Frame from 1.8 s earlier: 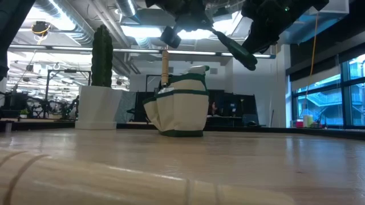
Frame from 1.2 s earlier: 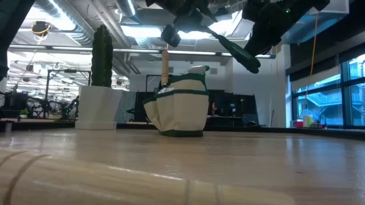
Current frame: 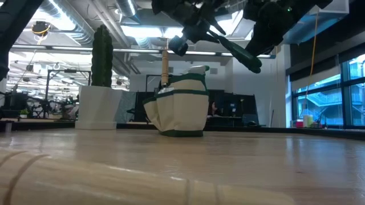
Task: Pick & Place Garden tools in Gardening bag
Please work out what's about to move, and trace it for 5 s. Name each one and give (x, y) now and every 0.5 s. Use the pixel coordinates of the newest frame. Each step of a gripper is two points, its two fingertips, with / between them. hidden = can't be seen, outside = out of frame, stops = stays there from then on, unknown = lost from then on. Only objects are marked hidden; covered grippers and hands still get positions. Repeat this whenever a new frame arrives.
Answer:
green pruning shears: (237, 52) (237, 52) (226, 39) (220, 43) (216, 38) (211, 33) (205, 32) (205, 29) (218, 17) (228, 7) (229, 10)
robot's left gripper: (219, 40)/(225, 32) (221, 36)/(223, 34) (208, 25)/(209, 24) (205, 23)/(206, 21) (187, 26)/(189, 25) (200, 15)/(201, 13) (194, 16)/(195, 15) (193, 2)/(195, 0) outside outside outside
robot's right gripper: (239, 61)/(239, 61) (238, 60)/(238, 61) (235, 56)/(237, 61) (247, 71)/(250, 74) (248, 72)/(251, 75) (249, 38)/(251, 47) outside outside outside outside/(256, 4) outside

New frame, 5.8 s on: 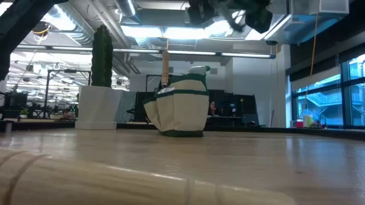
green pruning shears: (231, 15) (235, 16) (238, 16) (237, 15) (234, 22) (231, 36) (228, 51) (225, 61) (218, 76) (210, 80) (206, 83)
robot's left gripper: outside outside outside outside outside (201, 12)/(207, 4) (177, 16)/(182, 13) (169, 6)/(173, 4) outside stops
robot's right gripper: outside/(226, 6) outside/(227, 9) outside/(228, 6) (226, 4)/(227, 7) (226, 7)/(226, 10) (236, 20)/(237, 22) (224, 43)/(226, 44) (230, 56)/(232, 57) (219, 58)/(220, 59) (206, 68)/(208, 69) (205, 72)/(207, 72)

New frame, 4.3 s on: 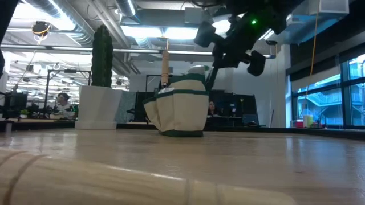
green pruning shears: (212, 79) (206, 81) (206, 84) (203, 96) (201, 101) (202, 97) (204, 94) stops
canvas gardening bag with green trim: (179, 106) (175, 105) (175, 106) (176, 106) (175, 106) (172, 106) stops
robot's right gripper: (214, 65)/(215, 66) (205, 69)/(207, 70) (205, 73)/(207, 74) (202, 85)/(203, 85) (201, 97)/(202, 98) (194, 88)/(206, 92) (201, 63)/(215, 68) (207, 15)/(217, 24) outside outside outside

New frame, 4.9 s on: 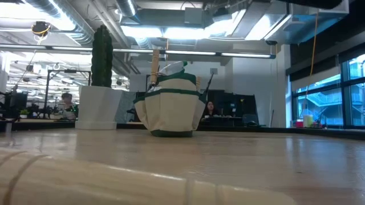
wooden-handled hand rake: (106, 183) (106, 183) (106, 183) (106, 183) (105, 129) (104, 76) (103, 22) hidden hidden hidden hidden
robot's right gripper: outside outside (163, 19)/(179, 88) (110, 87)/(153, 132) outside/(164, 188) outside (138, 32)/(148, 45) outside outside outside (207, 23)/(211, 27)

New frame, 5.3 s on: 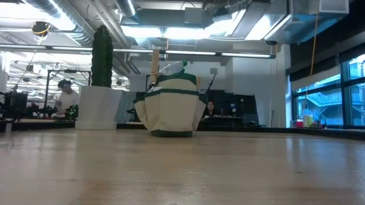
robot's right gripper: outside outside outside outside outside outside outside/(205, 1) outside/(199, 3) outside outside outside

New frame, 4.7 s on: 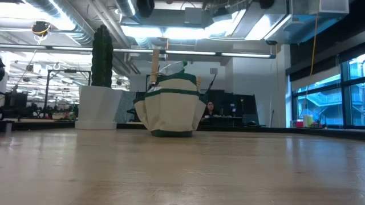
wooden-handled hand rake: hidden (177, 44) (196, 56) (190, 61) (192, 63) (193, 70) (192, 82) (190, 86) (189, 87) stops
robot's left gripper: outside (187, 24)/(187, 24) (204, 37)/(204, 37) (199, 47)/(199, 46) (201, 44)/(201, 44) (205, 54)/(205, 54) (203, 67)/(203, 67) (200, 73)/(200, 72) (200, 73)/(200, 73) (198, 75)/(198, 75) (198, 75)/(199, 75)
robot's right gripper: outside outside outside outside outside outside outside outside outside/(228, 0) (214, 13)/(216, 25) (202, 42)/(204, 48)

